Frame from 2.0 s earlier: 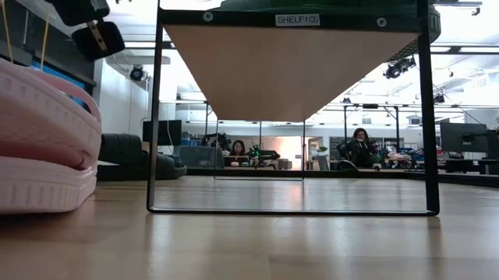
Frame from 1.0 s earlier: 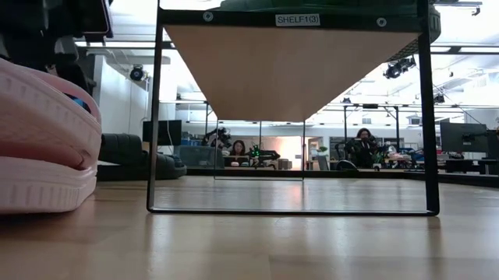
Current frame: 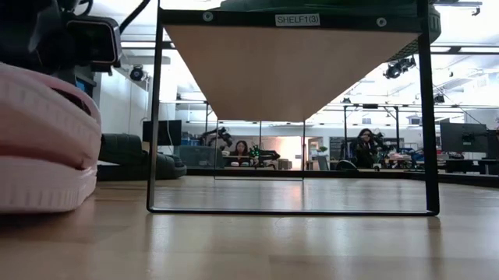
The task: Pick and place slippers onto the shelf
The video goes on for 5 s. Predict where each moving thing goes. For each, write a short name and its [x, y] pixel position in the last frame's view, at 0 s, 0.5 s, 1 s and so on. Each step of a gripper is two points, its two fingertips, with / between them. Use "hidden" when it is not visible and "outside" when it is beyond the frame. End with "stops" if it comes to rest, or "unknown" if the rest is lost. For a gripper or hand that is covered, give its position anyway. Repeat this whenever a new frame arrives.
pink slippers: [41, 141] [41, 142] [44, 135] [44, 135] [44, 135] [44, 135] [47, 100] [52, 67] [64, 49] [90, 43] [117, 49]
robot's left gripper: [44, 82]/[33, 52] [19, 82]/[5, 50] [26, 80]/[15, 53] [26, 72]/[24, 66] [26, 70]/[25, 68] [25, 67]/[25, 66] [33, 33]/[33, 33] outside [54, 3]/[54, 3] [77, 3]/[77, 3] [115, 12]/[115, 12]

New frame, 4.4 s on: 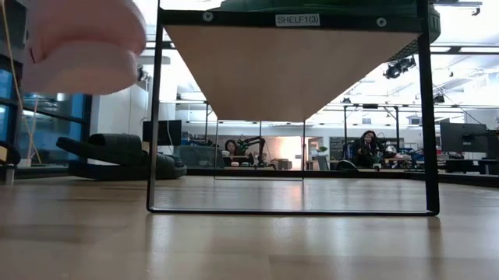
pink slippers: [84, 42] [112, 48] [139, 53] [171, 61] [203, 65] [226, 63] [235, 63] [239, 65] [242, 66] [244, 66] [248, 72]
robot's left gripper: [76, 0]/[76, 0] [106, 8]/[106, 8] [150, 18]/[150, 18] [189, 32]/[189, 32] [213, 36]/[213, 36] [243, 32]/[243, 32] [253, 39]/[253, 39] [262, 37]/[262, 37] [268, 40]/[268, 40] [270, 37]/[270, 37] [278, 47]/[278, 47]

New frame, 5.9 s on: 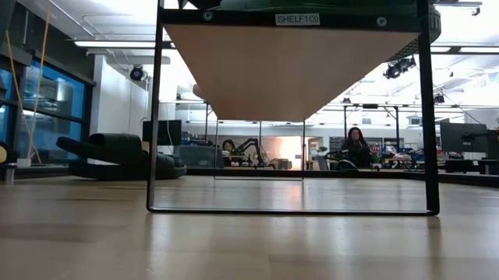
wooden shelf with black frame: [287, 93] [287, 93] [287, 93] [287, 93] [287, 93] [287, 93] [287, 94] [281, 95] [276, 96] stops
robot's left gripper: [276, 54]/[276, 54] [277, 56]/[277, 56] [275, 59]/[277, 57] [273, 60]/[278, 55] [276, 57]/[278, 54] [278, 55]/[278, 55] [269, 41]/[269, 41] [263, 48]/[263, 48] [261, 53]/[261, 53] [258, 57]/[262, 52] [258, 57]/[261, 52]

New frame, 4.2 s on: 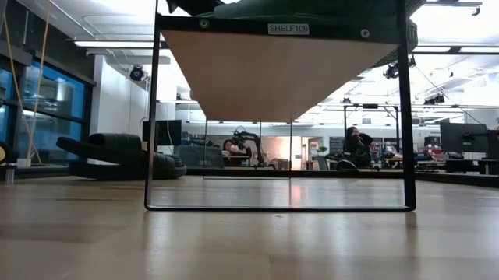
robot's left gripper: [261, 53]/[261, 53] [257, 58]/[262, 51] [260, 55]/[262, 51] [252, 37]/[252, 36] [197, 35]/[197, 34] [159, 41]/[159, 41] [120, 55]/[120, 55] [110, 48]/[110, 48] [118, 30]/[118, 30] [114, 27]/[114, 27] [111, 42]/[111, 42]
robot's right gripper: outside outside outside outside outside/[366, 2] outside/[365, 4] [360, 0]/[361, 10] [357, 1]/[357, 11] outside/[361, 2] outside outside

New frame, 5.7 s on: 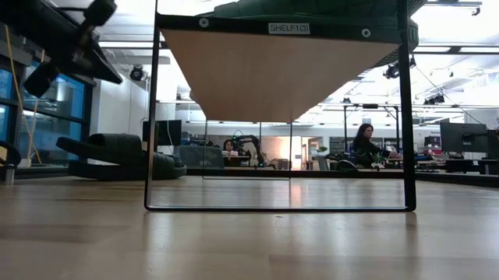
robot's left gripper: [122, 79]/[123, 79] [125, 89]/[125, 88] [127, 103]/[127, 103] [135, 107]/[135, 107] [134, 100]/[134, 100] [123, 104]/[123, 104] [110, 106]/[110, 106] [108, 95]/[108, 95] [90, 99]/[90, 99] [86, 114]/[86, 114] [91, 125]/[91, 125]

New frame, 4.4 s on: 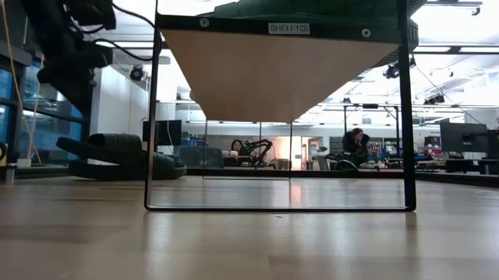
black slippers: [122, 159] [122, 159] [122, 159] [128, 158] [134, 158] stops
robot's left gripper: [87, 112]/[87, 112] [92, 121]/[92, 121] [96, 134]/[96, 134] [107, 136]/[107, 136] [111, 134]/[111, 134] [115, 132]/[115, 132] [115, 105]/[115, 105] [114, 96]/[114, 96] [126, 77]/[126, 77] [139, 77]/[139, 77] [141, 78]/[141, 78]

